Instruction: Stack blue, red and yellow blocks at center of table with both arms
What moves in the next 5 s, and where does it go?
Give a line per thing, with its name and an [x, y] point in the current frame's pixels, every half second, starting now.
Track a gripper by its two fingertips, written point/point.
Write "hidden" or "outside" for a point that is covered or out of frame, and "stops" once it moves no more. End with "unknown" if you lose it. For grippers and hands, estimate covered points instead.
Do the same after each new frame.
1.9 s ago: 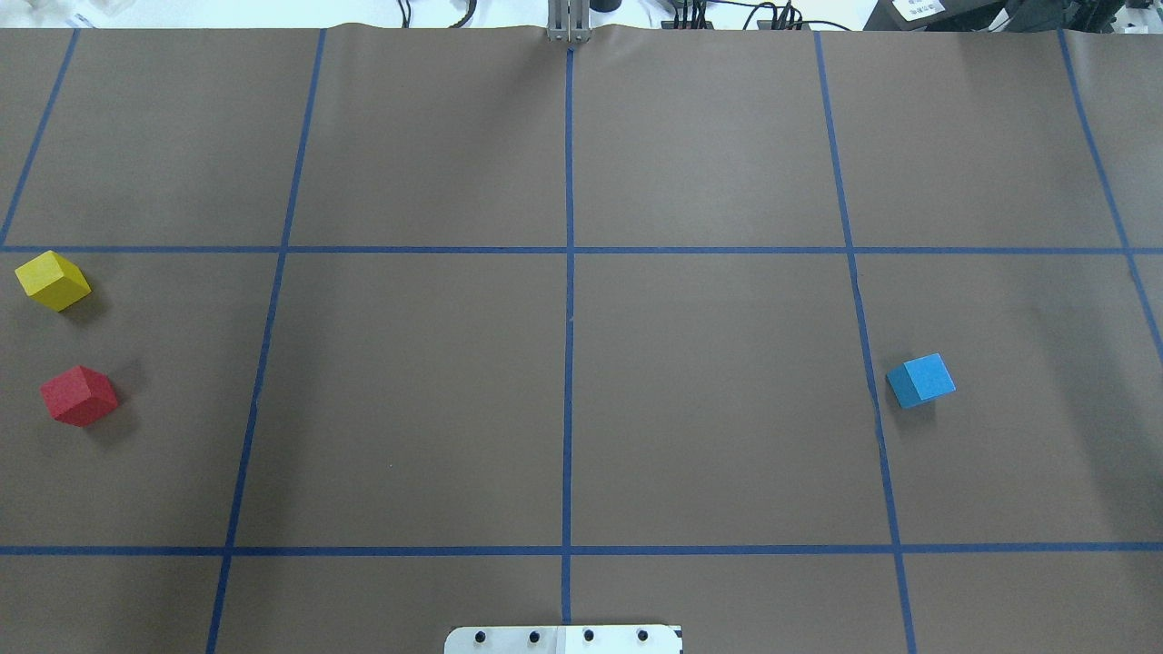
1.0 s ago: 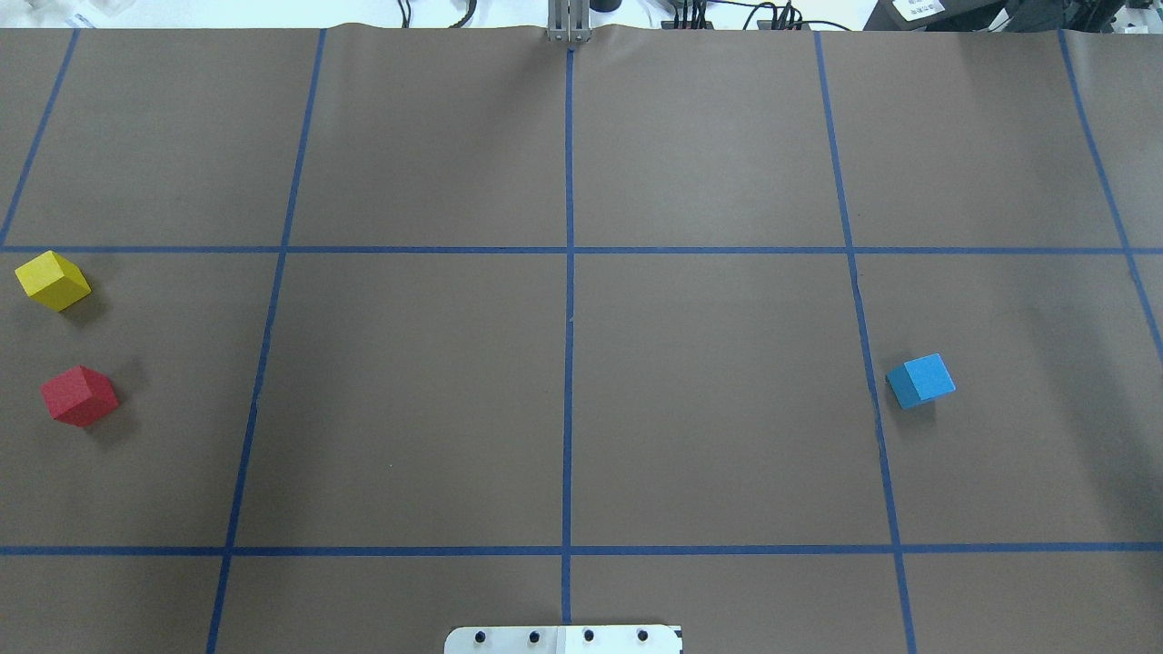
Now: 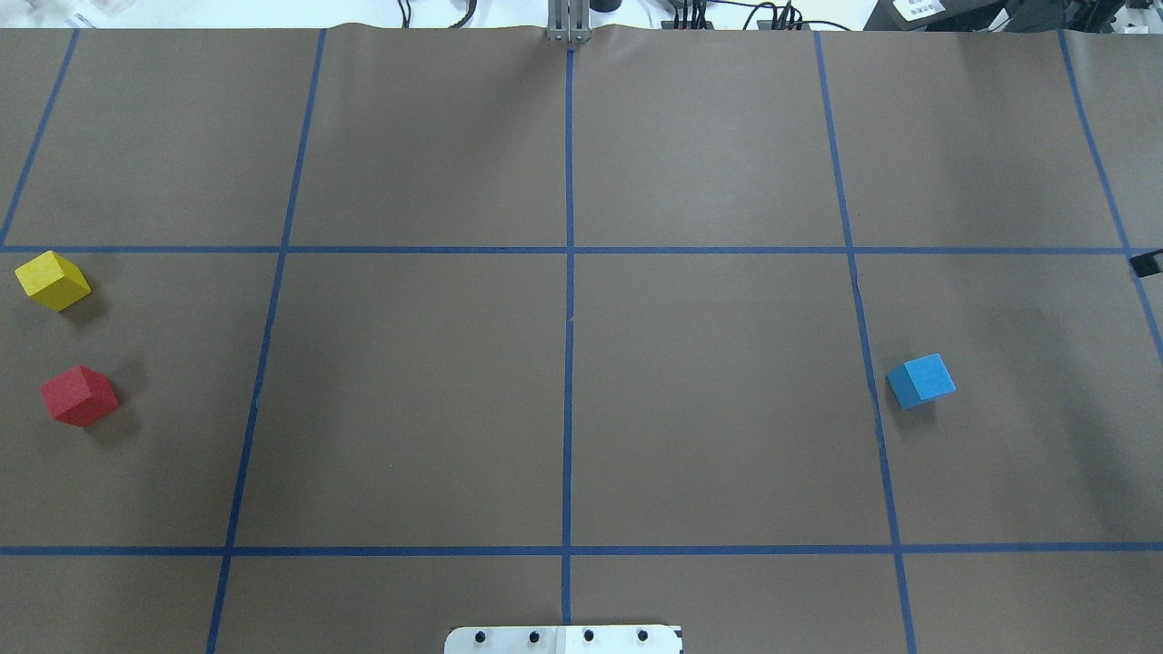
blue block: [921, 380] [921, 380] [921, 380] [916, 377] [890, 361] [765, 311] [617, 306] [577, 340] [572, 351] stops
robot's right gripper: [1143, 264]/outside [993, 318]/[1054, 305] [913, 375]/[976, 361] [897, 396]/[952, 381] [882, 375]/[916, 365] [753, 315]/[791, 307] [597, 308]/[637, 308] [555, 351]/[593, 351] [528, 354]/[596, 352] [561, 251]/[635, 253] [783, 146]/[858, 137]

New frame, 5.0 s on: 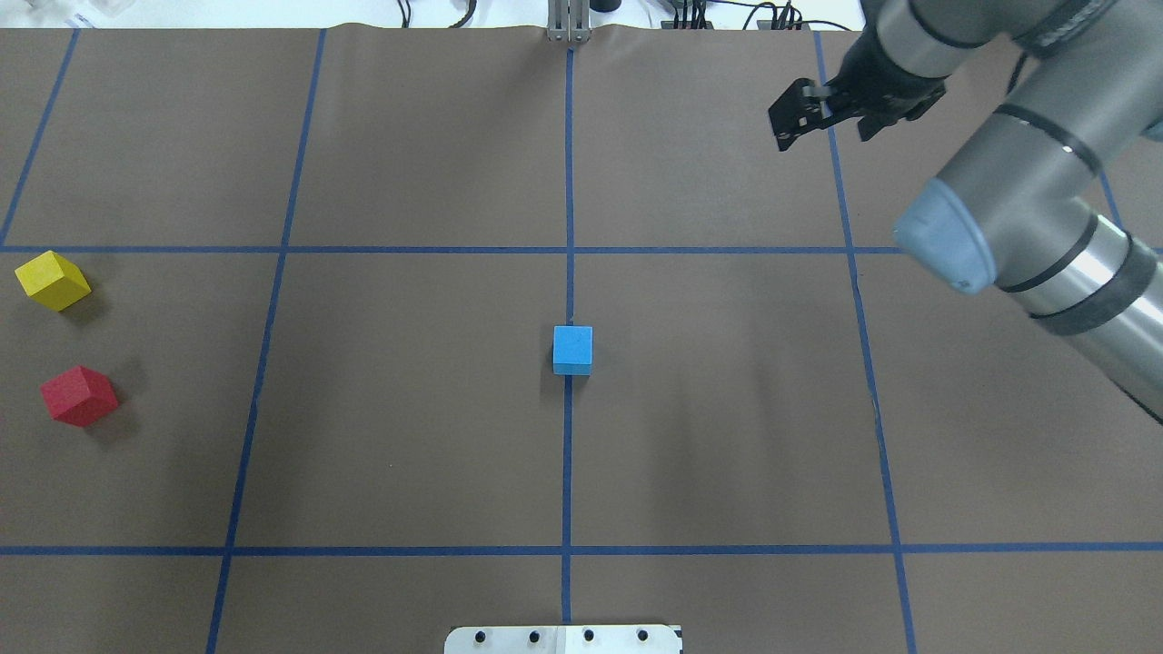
red block: [80, 396] [80, 396] [80, 396] [80, 396] [84, 394] [102, 396] [209, 337] [336, 302] [501, 315] [578, 324] [578, 340]
robot's left gripper: outside outside outside/[25, 361] [41, 355]/[74, 405] [64, 382]/[92, 431] [96, 389]/[112, 418] [171, 347]/[195, 370] [319, 295]/[353, 308] [482, 313]/[524, 320] [559, 323]/[601, 326] [561, 341]/[601, 345]
robot's right gripper: [781, 147]/[856, 137] [1036, 136]/[1102, 110] outside outside outside outside outside outside stops

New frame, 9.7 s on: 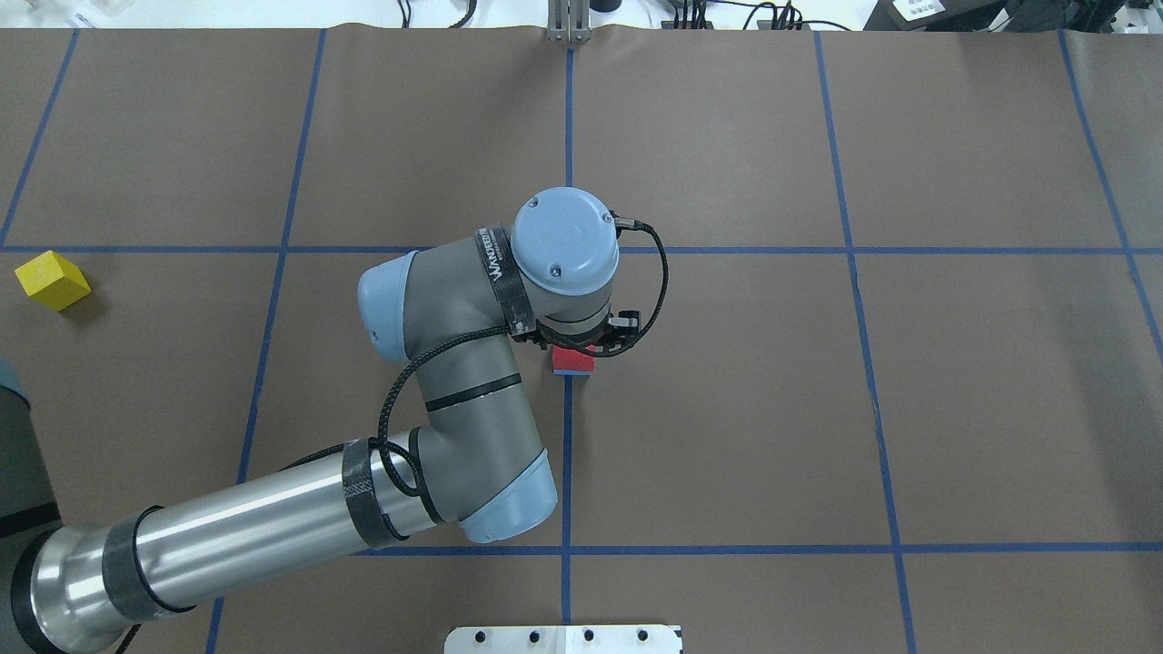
yellow block: [53, 280] [53, 280] [53, 280] [53, 280] [53, 280] [53, 280] [61, 272] [79, 256] [97, 239] [230, 207] [406, 248]
robot's left gripper: [549, 345]/[603, 348] [514, 311]/[587, 320] [320, 258]/[387, 288] [106, 225]/[153, 270] [39, 235]/[71, 282] [27, 251]/[57, 297] [27, 258]/[59, 301] [45, 263]/[66, 289] [81, 229]/[107, 248] [202, 193]/[240, 204] [401, 243]/[446, 246]

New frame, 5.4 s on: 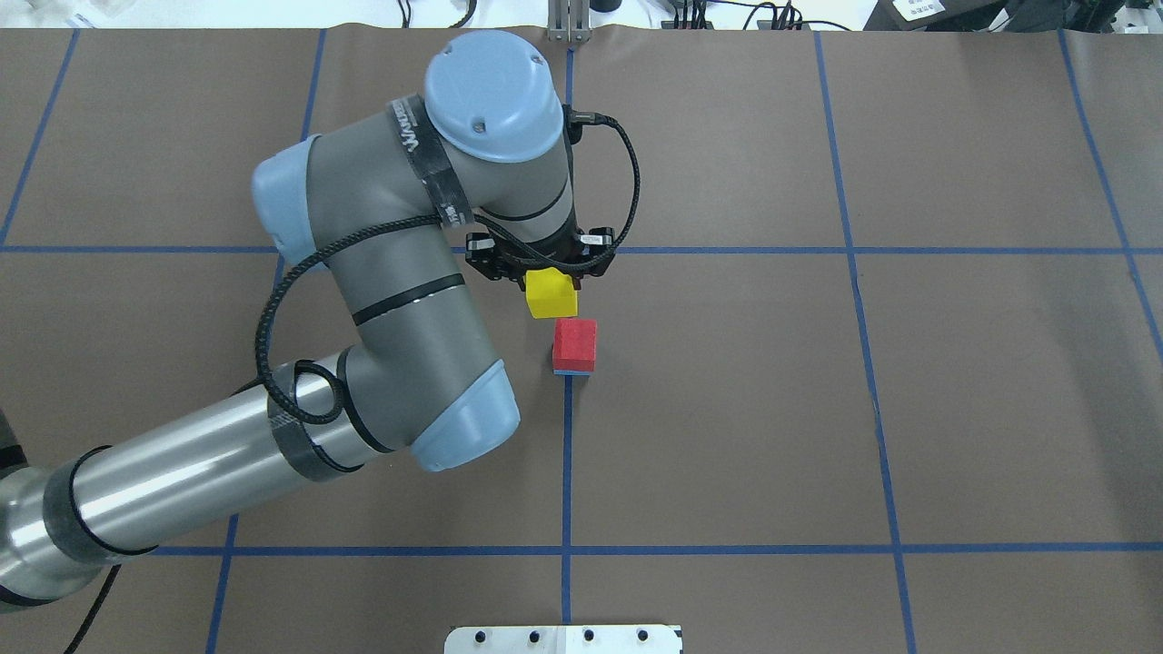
yellow block: [552, 289] [573, 321] [574, 331] stops
robot's left gripper: [526, 284]/[572, 283] [552, 319]/[596, 318] [553, 328]/[597, 328] [554, 331]/[598, 331] [556, 333]/[600, 333] [540, 328]/[617, 330] [504, 302]/[585, 313] [262, 250]/[340, 281] outside outside outside

